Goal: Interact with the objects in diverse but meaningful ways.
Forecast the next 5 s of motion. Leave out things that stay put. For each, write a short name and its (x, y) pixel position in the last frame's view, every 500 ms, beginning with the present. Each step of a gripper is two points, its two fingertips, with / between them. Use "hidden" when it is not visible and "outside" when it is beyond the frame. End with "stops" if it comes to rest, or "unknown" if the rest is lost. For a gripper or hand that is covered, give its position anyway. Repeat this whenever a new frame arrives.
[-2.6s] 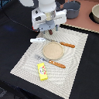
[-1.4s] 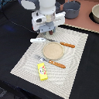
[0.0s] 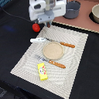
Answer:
brown toy sausage: (48, 23) (47, 17) (44, 17) (42, 25) (39, 36) (36, 47) (33, 57) (30, 61) (28, 64) (25, 66) (25, 67)
gripper: (47, 23)/(50, 23) (46, 13)/(48, 13) (42, 17)/(45, 17) (42, 26)/(44, 25) (37, 39)/(40, 38) (35, 51)/(38, 50) (31, 62)/(35, 61) (29, 65)/(32, 64) (23, 70)/(26, 69) (20, 71)/(27, 70) (14, 69)/(31, 66)

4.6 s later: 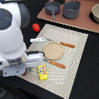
gripper: (18, 70)/(29, 69) (14, 68)/(32, 65) (16, 60)/(33, 56) (18, 51)/(33, 45) (24, 45)/(36, 37) (30, 39)/(39, 30) (33, 37)/(39, 27) (34, 38)/(39, 29) (37, 40)/(40, 30) (38, 42)/(40, 32) (38, 43)/(40, 34)

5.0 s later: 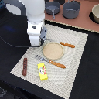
white toy fish: hidden hidden hidden (36, 34) (41, 31) (52, 31) (59, 30) (61, 30) (61, 32) stops
gripper: (38, 43)/(40, 34) (39, 42)/(40, 36) (38, 40)/(39, 37) (35, 34)/(35, 31) (43, 31)/(43, 28) (53, 30)/(52, 27) (61, 29)/(60, 26) (63, 29)/(62, 26) (63, 32)/(61, 25) (64, 30)/(61, 21) (60, 23)/(57, 15)

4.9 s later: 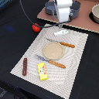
gripper: (61, 24)/(58, 16) (55, 20)/(53, 12) (47, 15)/(46, 8) (41, 12)/(40, 5) (39, 12)/(41, 5) (35, 14)/(41, 7) (32, 16)/(41, 10) (32, 20)/(42, 14) (32, 23)/(43, 19) (31, 24)/(43, 20) (31, 26)/(42, 22)

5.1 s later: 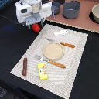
red toy tomato: (36, 28) (36, 28) (36, 28) (36, 26) (37, 20) (38, 15) (43, 4) hidden (52, 0) (51, 0) (51, 0)
gripper: (30, 26)/(42, 23) (30, 28)/(41, 25) (30, 30)/(40, 27) (31, 31)/(39, 29) (32, 30)/(39, 29) (33, 20)/(40, 18) (41, 6)/(47, 3) outside outside (49, 1)/outside (49, 2)/outside

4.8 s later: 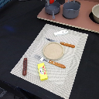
red toy tomato: (51, 0) (53, 4) (53, 7) (52, 7) (52, 7) (53, 7) (53, 7) hidden hidden (53, 7) (53, 7)
gripper: (49, 2)/outside (48, 3)/outside (47, 3)/outside outside outside outside (43, 12)/(55, 6) (37, 26)/(51, 19) (30, 39)/(45, 32) (24, 52)/(40, 46) (19, 61)/(36, 55)

